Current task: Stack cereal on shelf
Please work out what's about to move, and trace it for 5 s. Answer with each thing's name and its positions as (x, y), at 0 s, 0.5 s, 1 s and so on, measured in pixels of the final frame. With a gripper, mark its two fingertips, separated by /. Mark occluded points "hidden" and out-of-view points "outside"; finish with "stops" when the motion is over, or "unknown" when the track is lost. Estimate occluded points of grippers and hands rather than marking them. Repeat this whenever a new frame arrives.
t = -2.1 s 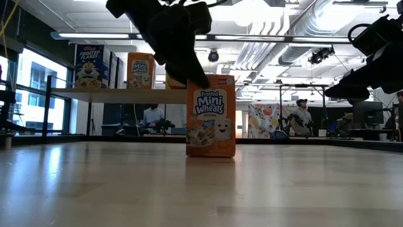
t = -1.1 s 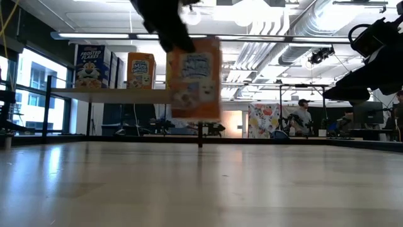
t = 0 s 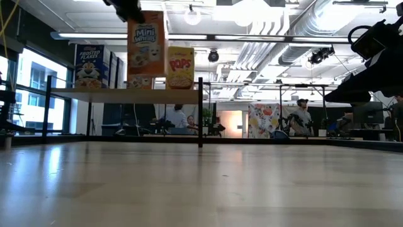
orange Mini Wheats cereal box: (147, 44) (136, 43) (132, 52) (136, 62) (137, 66) stops
robot's left gripper: (147, 30)/(144, 24) (133, 28)/(130, 26) (130, 38)/(128, 37) (135, 47)/(133, 46) (135, 53)/(133, 51) (135, 55)/(133, 53) (135, 55)/(132, 53) (133, 49)/(132, 47) (127, 29)/(125, 24) (112, 13)/(104, 0) (108, 13)/outside

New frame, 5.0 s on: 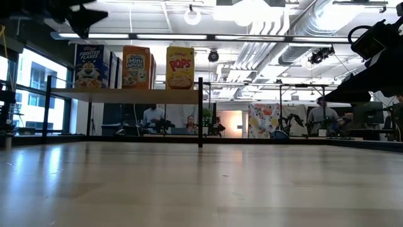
robot's left gripper: (109, 15)/(98, 0) (116, 29)/(106, 16) (114, 50)/(103, 40) (112, 61)/(102, 56) (112, 62)/(102, 57) (112, 62)/(102, 57) (113, 61)/(103, 59) (114, 62)/(106, 61) stops
robot's right gripper: (336, 90)/(324, 99) (336, 90)/(324, 99) (336, 90)/(324, 99) (336, 90)/(324, 99) (336, 90)/(324, 99) (334, 56)/(322, 71) (313, 57)/(309, 71) (313, 48)/(309, 63) stops

